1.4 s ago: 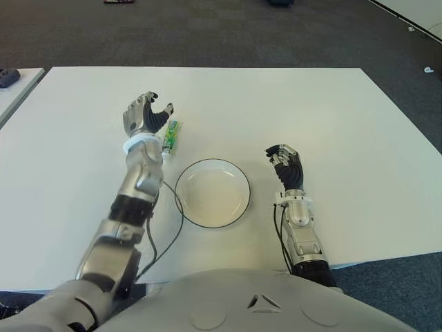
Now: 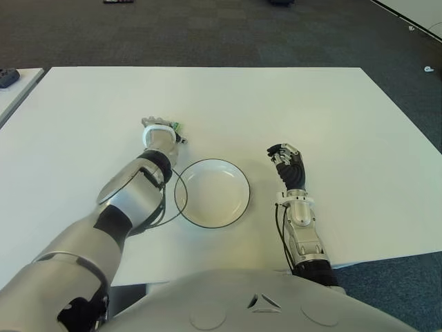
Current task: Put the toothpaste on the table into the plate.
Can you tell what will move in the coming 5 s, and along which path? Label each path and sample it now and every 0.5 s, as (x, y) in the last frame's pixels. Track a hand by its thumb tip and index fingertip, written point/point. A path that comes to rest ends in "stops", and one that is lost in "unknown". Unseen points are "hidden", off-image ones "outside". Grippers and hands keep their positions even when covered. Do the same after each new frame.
green toothpaste tube: (170, 140) (169, 140) (168, 140) (165, 139) (162, 137) (161, 138) (163, 143) (164, 141) (163, 128) (167, 120) (168, 106)
left robot hand: (185, 141)/(171, 131) (176, 145)/(161, 135) (167, 149)/(152, 139) (159, 148)/(147, 139) (153, 145)/(145, 138) (150, 143)/(144, 137) (151, 144)/(145, 138) (151, 141)/(145, 136) (151, 133)/(148, 128) (155, 127)/(153, 120) (156, 116)/(157, 106)

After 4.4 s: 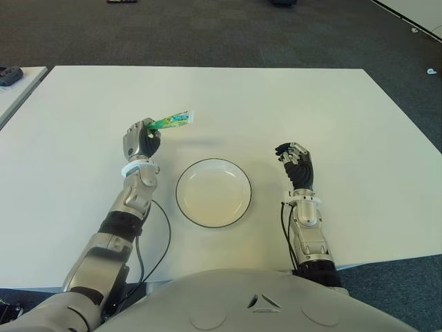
green toothpaste tube: (166, 122) (168, 109) (189, 121) (209, 142) (213, 169) (217, 195) (222, 199) (231, 193) (229, 185) (224, 179) (222, 182)
left robot hand: (155, 129)/(152, 123) (156, 118)/(157, 109) (176, 125)/(178, 113) (197, 139)/(199, 126) (202, 160)/(207, 149) (208, 182)/(214, 173) (212, 187)/(219, 178) (215, 192)/(220, 178) (219, 193)/(224, 167) (221, 191)/(229, 154) (221, 177)/(224, 136)

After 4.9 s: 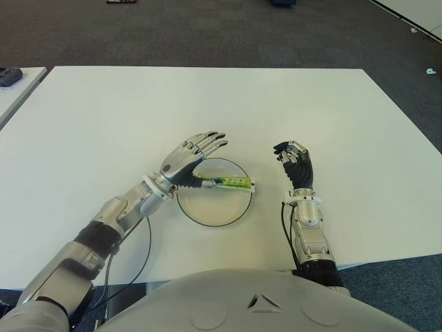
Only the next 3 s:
left robot hand: (222, 181)/(227, 142) (216, 159)/(213, 112) (199, 130)/(182, 89) (182, 123)/(173, 97) (166, 122)/(170, 113) (172, 134)/(177, 127) (174, 145)/(179, 137)

